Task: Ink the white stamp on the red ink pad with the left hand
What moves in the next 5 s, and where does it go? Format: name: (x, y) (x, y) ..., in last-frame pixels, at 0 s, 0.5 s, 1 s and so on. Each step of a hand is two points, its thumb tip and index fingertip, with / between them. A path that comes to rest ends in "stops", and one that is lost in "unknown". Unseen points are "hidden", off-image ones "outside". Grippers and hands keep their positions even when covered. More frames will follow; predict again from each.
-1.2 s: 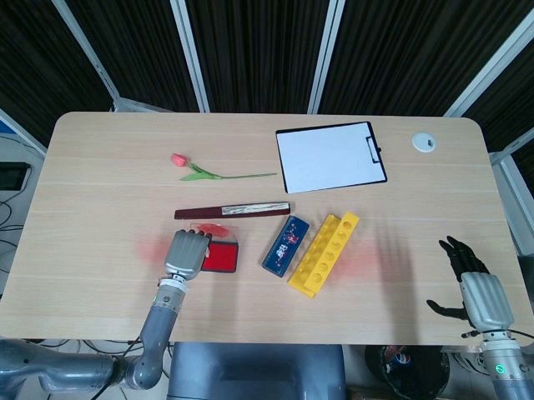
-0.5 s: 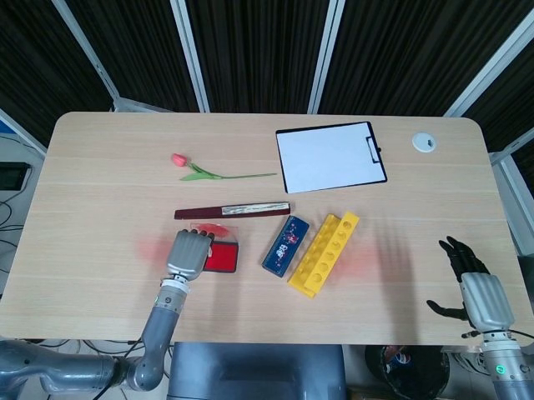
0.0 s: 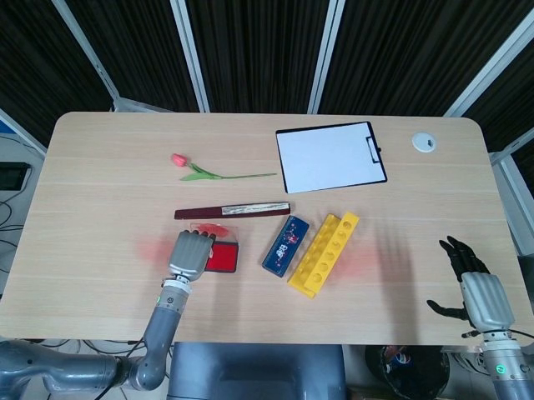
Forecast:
white stamp: (209, 252) (210, 254) (211, 255) (211, 255) (210, 256) (205, 254) (186, 248) (168, 249) stops
left robot hand: (208, 256)/(214, 242) (209, 258)/(215, 243) (209, 258)/(216, 244) (209, 258)/(216, 244) (208, 259)/(215, 245) (203, 257)/(209, 244) (184, 252)/(189, 239) (166, 253)/(170, 240) stops

